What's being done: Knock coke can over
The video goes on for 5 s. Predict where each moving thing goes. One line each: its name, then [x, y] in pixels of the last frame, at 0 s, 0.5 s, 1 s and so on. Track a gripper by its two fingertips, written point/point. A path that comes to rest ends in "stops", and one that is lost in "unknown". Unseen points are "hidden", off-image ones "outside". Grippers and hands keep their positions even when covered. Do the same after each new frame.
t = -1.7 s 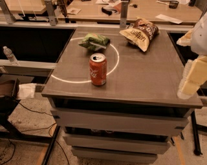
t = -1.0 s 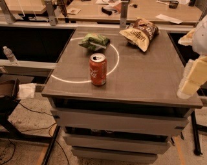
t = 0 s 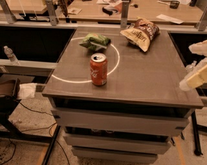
robot gripper: [182, 86]/[190, 48] [166, 79]/[172, 47] [159, 77]/[166, 48] [153, 77]/[163, 50] [141, 81]/[155, 53] [128, 88]/[144, 58] [121, 91]/[139, 61] [118, 92]/[137, 63] [112, 92]/[132, 62] [106, 90]/[126, 61] [99, 86]/[119, 58]

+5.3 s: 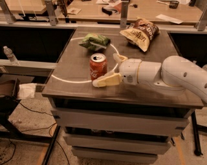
red coke can: [98, 70] [98, 69] [98, 66] [98, 62] [99, 57] [99, 53] [99, 49] [98, 49] [98, 51] [100, 56] [106, 64]
robot gripper: [94, 83]/[114, 56] [89, 78]/[106, 56] [88, 73]/[103, 53] [89, 68]/[101, 50] [90, 63]/[100, 47] [90, 62]/[99, 43] [91, 60]/[98, 39] [90, 61]/[94, 38] [93, 63]/[90, 41] [99, 67]/[90, 47] [109, 74]/[96, 58]

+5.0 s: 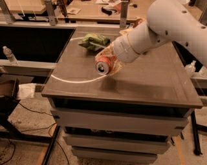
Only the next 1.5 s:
red coke can: [106, 64] [110, 68] [113, 70] [113, 71]
robot gripper: [109, 74]/[96, 58] [115, 77]/[101, 62] [118, 79]/[104, 65] [119, 80]/[104, 66]

